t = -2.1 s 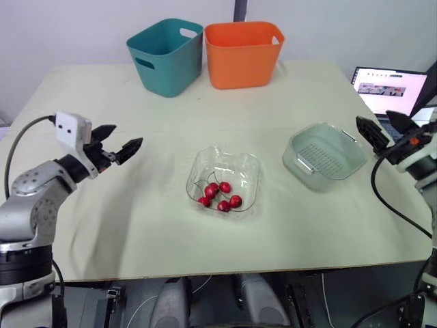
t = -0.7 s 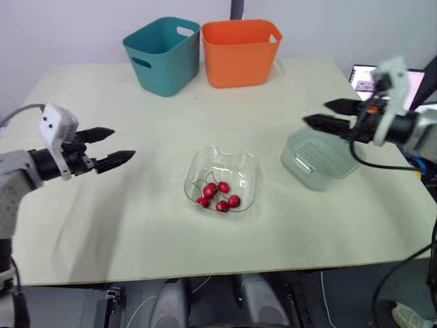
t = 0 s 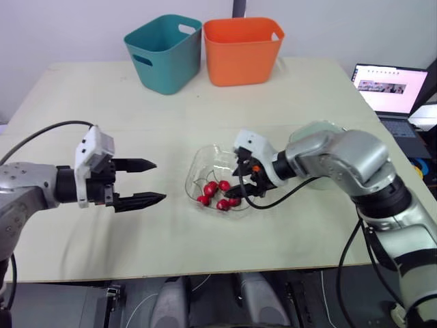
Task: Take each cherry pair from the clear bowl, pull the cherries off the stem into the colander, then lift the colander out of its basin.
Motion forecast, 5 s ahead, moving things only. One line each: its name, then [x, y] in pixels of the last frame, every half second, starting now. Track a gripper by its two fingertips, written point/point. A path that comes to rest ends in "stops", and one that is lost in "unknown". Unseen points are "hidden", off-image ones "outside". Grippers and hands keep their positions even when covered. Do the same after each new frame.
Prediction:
red cherry: [224, 187] [224, 187] [223, 187] [223, 188] [223, 189] [224, 190] [225, 188] [226, 187] [239, 158] [228, 118] [222, 97]
red cherry: [210, 191] [210, 191] [210, 192] [211, 192] [212, 193] [213, 194] [214, 195] [218, 196] [228, 169] [210, 131] [204, 111]
green forked cherry stem: [212, 177] [212, 177] [212, 177] [211, 177] [211, 179] [210, 181] [211, 181] [212, 183] [221, 154] [210, 110] [205, 88]
left gripper: [157, 165]/[167, 196] [163, 167]/[171, 197] [166, 164]/[175, 193] [169, 160]/[179, 189] [169, 163]/[179, 192] [168, 170]/[177, 200] [165, 175]/[174, 205] [165, 173]/[175, 202] [163, 148]/[173, 177] [184, 96]/[194, 119] [203, 74]/[212, 93]
right gripper: [224, 195]/[231, 174] [223, 193]/[225, 172] [221, 193]/[220, 175] [220, 193]/[216, 179] [221, 191]/[216, 178] [224, 187]/[219, 173] [224, 190]/[220, 177] [224, 192]/[221, 182] [238, 164]/[238, 154] [222, 123]/[229, 113] [216, 102]/[224, 92]

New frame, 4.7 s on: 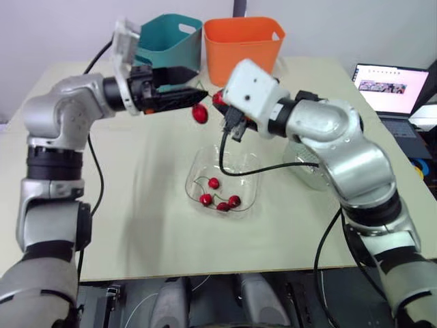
red cherry: [220, 99] [224, 95] [223, 96] [221, 96] [220, 100] [221, 109] [221, 112] [221, 116] [240, 125] [281, 134] [322, 144]
red cherry: [200, 113] [207, 110] [204, 108] [201, 106] [198, 109] [196, 116] [198, 119] [199, 122] [200, 123] [198, 125] [196, 126]
green forked cherry stem: [203, 90] [206, 86] [204, 87] [203, 87] [202, 91] [203, 99] [204, 102] [206, 105] [208, 108] [206, 111] [204, 114]
left gripper: [199, 73]/[208, 93] [206, 74]/[214, 94] [207, 76]/[214, 89] [209, 77]/[213, 84] [211, 82]/[213, 86] [212, 92]/[214, 96] [213, 96]/[216, 100] [215, 98]/[217, 102] [216, 100]/[218, 104] [213, 103]/[215, 107] [210, 106]/[212, 110]
right gripper: [213, 104]/[222, 94] [218, 100]/[226, 91] [216, 109]/[229, 91] [215, 118]/[231, 92] [214, 122]/[231, 94] [210, 120]/[226, 99] [206, 121]/[217, 104] [209, 120]/[215, 111] [228, 128]/[234, 119] [269, 136]/[276, 129] [310, 145]/[319, 138]

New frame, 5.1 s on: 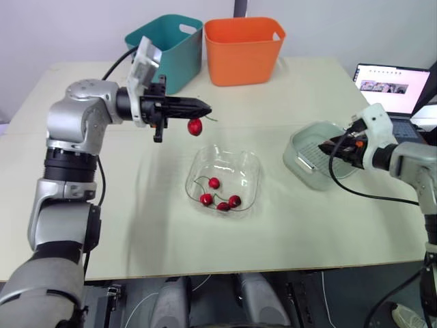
red cherry: [330, 146] [321, 154] [312, 156] [307, 153] hidden hidden hidden hidden hidden [300, 150] hidden
red cherry: [195, 126] [199, 125] [203, 125] [207, 127] [210, 126] [211, 131] [214, 148] [250, 152] [294, 151] [326, 150] hidden
green forked cherry stem: [204, 115] [208, 113] [213, 113] [217, 115] [218, 114] [216, 115] [219, 109] [214, 109] [207, 110] [179, 105] [135, 166]
left gripper: [210, 107]/[212, 111] [214, 104]/[216, 109] [218, 104]/[220, 108] [223, 106]/[225, 110] [226, 106]/[228, 110] [224, 105]/[226, 109] [225, 97]/[226, 101] [219, 97]/[220, 101] [212, 99]/[213, 102] [182, 94]/[183, 97] [137, 156]/[139, 158]
right gripper: [318, 146]/[327, 140] [261, 137]/[272, 126] [215, 134]/[228, 119] [194, 136]/[208, 122] [191, 133]/[200, 124] [193, 137]/[200, 130] [199, 155]/[206, 147] [231, 148]/[243, 138] [270, 135]/[289, 122] [264, 123]/[285, 99] [184, 179]/[198, 149]

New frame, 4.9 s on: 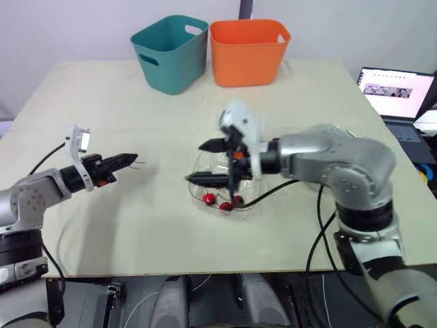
green forked cherry stem: [135, 164] [136, 175] [136, 176] hidden hidden [136, 176] hidden hidden [136, 176] stops
red cherry: hidden [214, 183] hidden hidden [214, 183] [214, 183] [215, 183] [218, 178] [222, 171] [229, 127] [233, 107]
red cherry: [209, 199] [206, 200] [206, 200] [206, 200] [206, 200] [206, 200] [206, 199] [208, 194] [210, 188] [212, 146] [212, 122]
green forked cherry stem: [203, 182] [201, 182] [201, 182] [201, 182] [201, 182] [201, 182] [201, 182] [203, 177] [207, 170] [214, 122] [220, 96]
left gripper: [136, 154]/[138, 156] [141, 163]/[143, 165] [101, 147]/[117, 152] [136, 139]/[157, 149] [163, 142]/[188, 159] [162, 170]/[183, 195] [162, 172]/[182, 199] [162, 166]/[183, 192] [161, 159]/[182, 183] [178, 116]/[196, 138] [208, 85]/[223, 101]
right gripper: [185, 178]/[199, 148] [182, 184]/[196, 156] [193, 180]/[207, 152] [227, 165]/[244, 140] [245, 166]/[261, 142] [214, 188]/[226, 163] [208, 190]/[216, 168] [212, 186]/[216, 170] [216, 176]/[219, 167] [219, 130]/[227, 120] [223, 108]/[232, 97]

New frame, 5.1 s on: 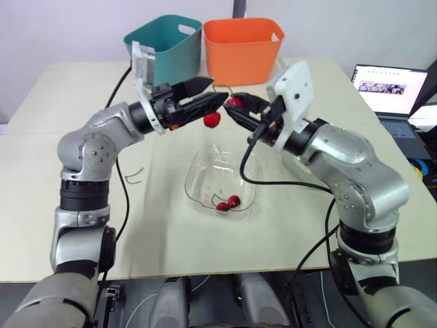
red cherry: [234, 105] [232, 106] [234, 108] [243, 113] [252, 117] [260, 125] [267, 135] [274, 146] [313, 147] [340, 153] hidden
red cherry: [212, 120] [210, 120] [211, 122] [219, 127] [226, 131] [230, 134] [232, 136] [234, 138] [235, 149] [236, 158] [235, 153]
green forked cherry stem: [221, 94] [220, 94] [223, 97] [232, 101] [241, 105] [246, 108] [248, 111] [250, 113] [253, 126] [253, 138] [253, 132]
left gripper: [214, 80]/[229, 94] [220, 80]/[228, 87] [228, 82]/[231, 85] [237, 86]/[241, 89] [247, 89]/[250, 93] [252, 93]/[255, 96] [254, 95]/[257, 99] [257, 98]/[259, 101] [259, 113]/[262, 117] [259, 127]/[263, 130] [260, 119]/[262, 123]
right gripper: [223, 105]/[233, 94] [221, 106]/[230, 95] [223, 110]/[233, 98] [233, 120]/[246, 104] [243, 129]/[258, 110] [249, 137]/[264, 119] [253, 144]/[264, 130] [257, 150]/[264, 141] [296, 150]/[304, 143] [327, 145]/[345, 136] [285, 155]/[303, 140]

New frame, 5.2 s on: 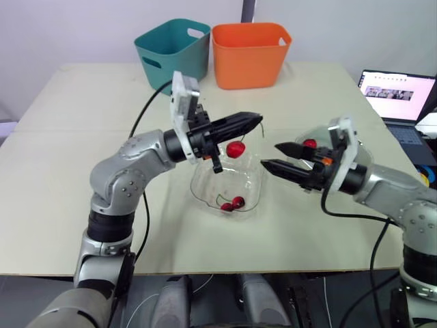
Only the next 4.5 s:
red cherry: [236, 149] [241, 152] [242, 152] [276, 147] [309, 143] [336, 144] [321, 158] [316, 155] [322, 156] [320, 155]
green forked cherry stem: [254, 128] [259, 131] [259, 131] [256, 132] [254, 133] [251, 136] [239, 137] [184, 144] [139, 180] [137, 182]
left gripper: [260, 115]/[263, 118] [266, 117]/[269, 120] [267, 117]/[270, 120] [264, 117]/[267, 120] [262, 116]/[264, 120] [259, 120]/[262, 124] [246, 122]/[249, 125] [185, 129]/[188, 131] [136, 168]/[142, 170] [125, 168]/[140, 170]
right gripper: [261, 162]/[274, 146] [228, 159]/[246, 143] [223, 156]/[234, 146] [257, 152]/[269, 143] [292, 147]/[303, 140] [321, 145]/[334, 138] [308, 147]/[328, 135] [257, 145]/[272, 125] [195, 202]/[205, 173] [200, 200]/[210, 170]

